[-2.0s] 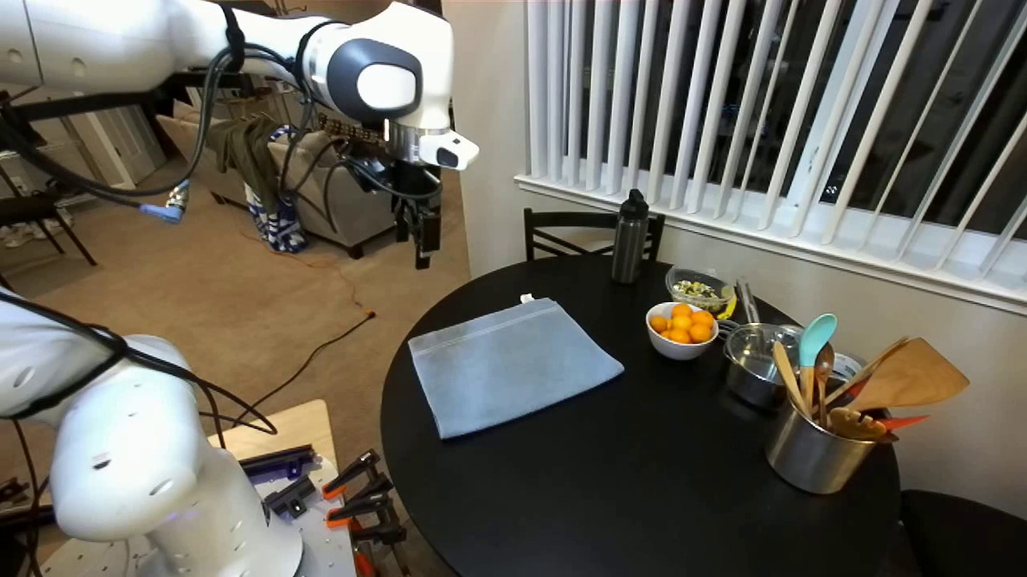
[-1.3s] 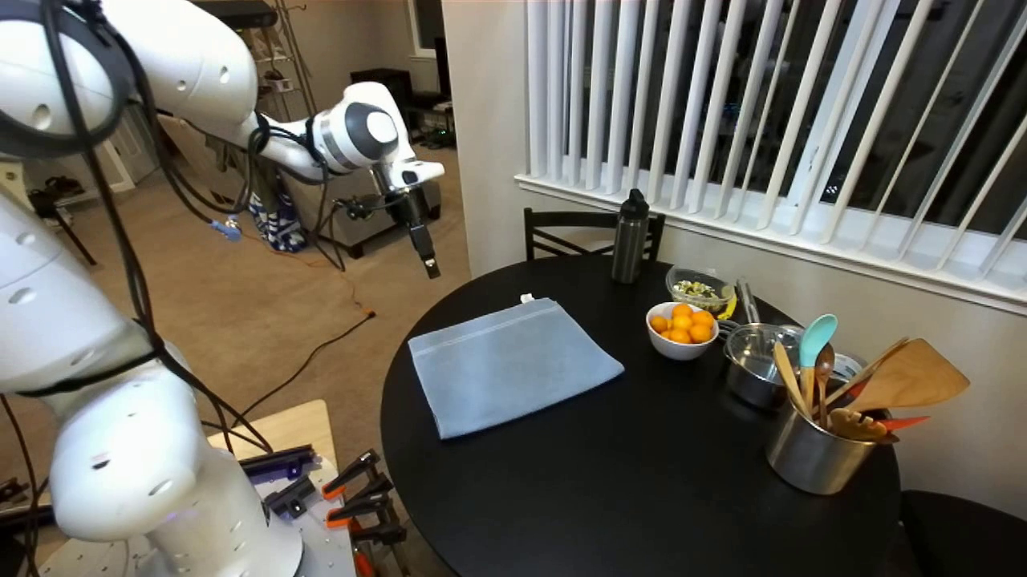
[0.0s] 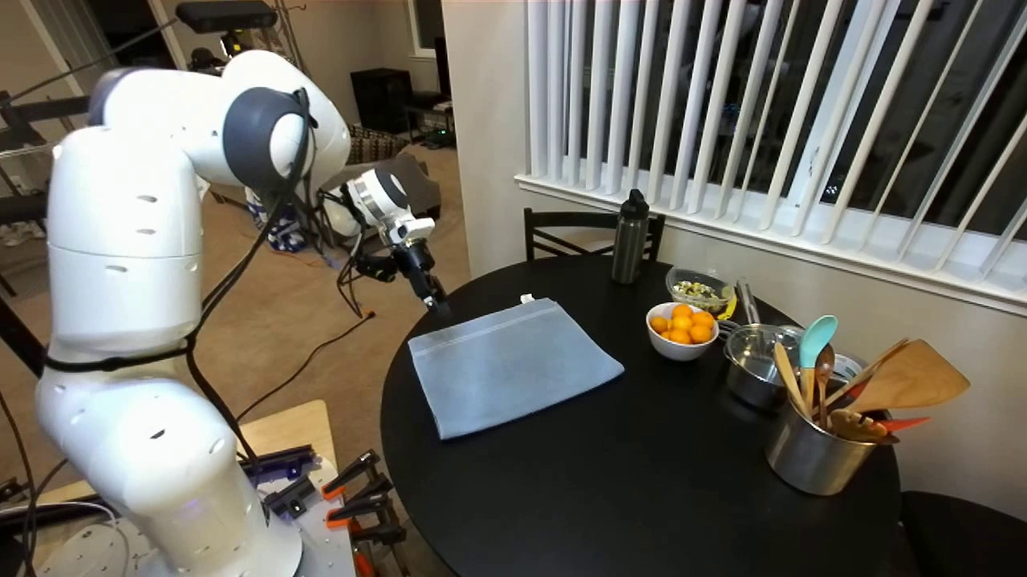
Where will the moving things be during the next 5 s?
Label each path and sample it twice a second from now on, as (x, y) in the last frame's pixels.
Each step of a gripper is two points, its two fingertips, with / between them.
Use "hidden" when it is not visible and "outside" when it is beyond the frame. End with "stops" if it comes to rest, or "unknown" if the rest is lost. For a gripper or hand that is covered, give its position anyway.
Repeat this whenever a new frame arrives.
gripper: (439, 312)/(451, 314) (446, 313)/(459, 319) (459, 297)/(461, 302) (460, 299)/(462, 305) (459, 310)/(458, 317) (459, 311)/(453, 318) (464, 319)/(458, 325) (471, 321)/(465, 328) (476, 322)/(471, 329) (479, 322)/(475, 328) (482, 324)/(479, 328)

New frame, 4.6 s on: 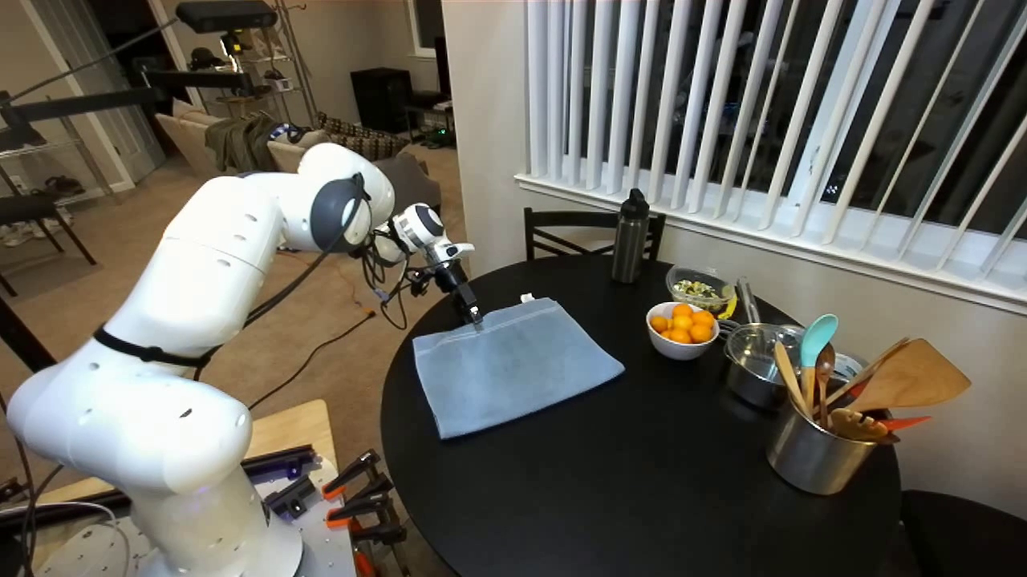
gripper: (480, 322)/(476, 329) (482, 324)/(479, 327) (480, 323)/(480, 324) (479, 306)/(478, 307) (483, 310)/(483, 311) (487, 330)/(486, 330) (477, 322)/(477, 323) (471, 315)/(470, 315) (471, 313)/(465, 311) (473, 308)/(462, 305) (486, 310)/(477, 308)

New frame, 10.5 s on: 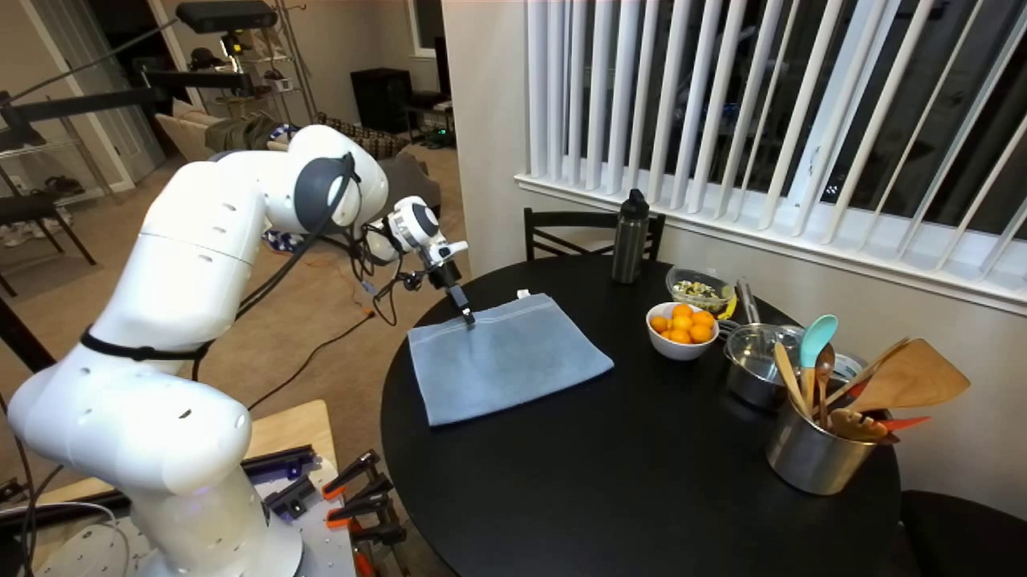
gripper: (473, 322)/(470, 322) (472, 318)/(470, 321) (462, 304)/(462, 310) (462, 303)/(462, 310) (475, 307)/(473, 308) stops

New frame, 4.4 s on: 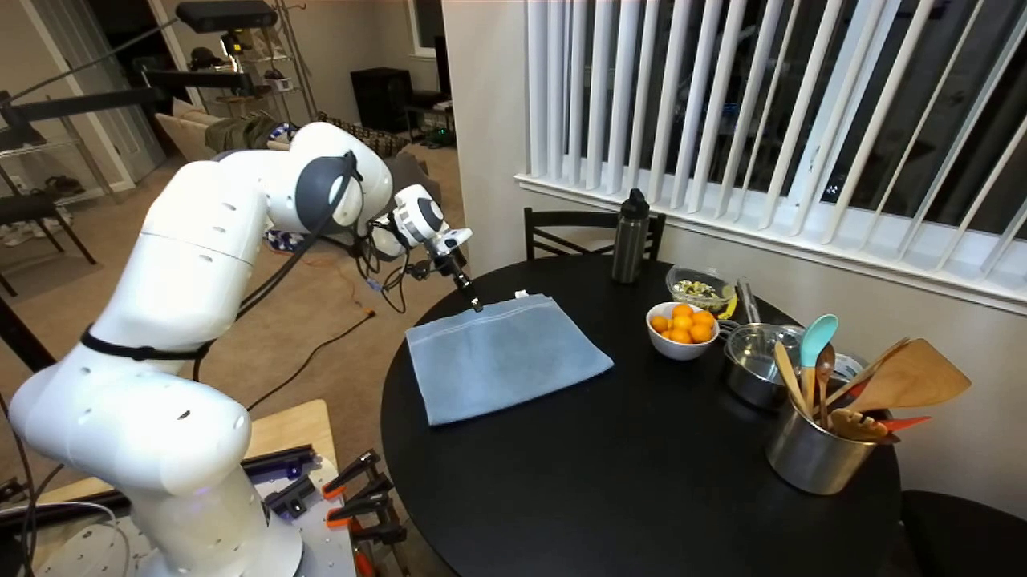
light blue towel: (501, 356) (500, 354) (499, 356) (501, 356) (501, 357) (502, 364) (507, 385) (515, 396) (517, 401) (520, 409) (523, 417)
gripper: (481, 310)/(481, 310) (478, 305)/(478, 305) (483, 330)/(483, 330) (494, 334)/(494, 334) (496, 334)/(497, 334) (518, 346)/(519, 346) (588, 401)/(588, 401) (601, 428)/(601, 427) (604, 449)/(604, 448) (601, 459)/(603, 457) (581, 448)/(589, 442)

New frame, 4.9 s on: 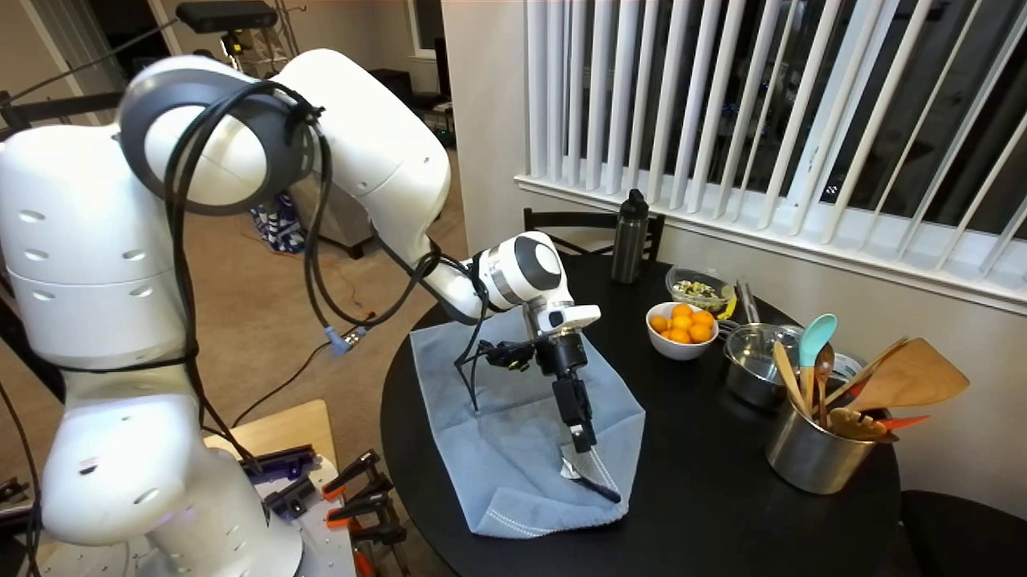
gripper: (588, 452)/(594, 447) (536, 418)/(556, 408) (511, 411)/(541, 400) (520, 412)/(558, 399) (525, 424)/(568, 412) (530, 423)/(575, 411) (549, 425)/(594, 421) (550, 424)/(595, 427) (555, 441)/(600, 445) (560, 451)/(607, 454) (555, 444)/(600, 443)

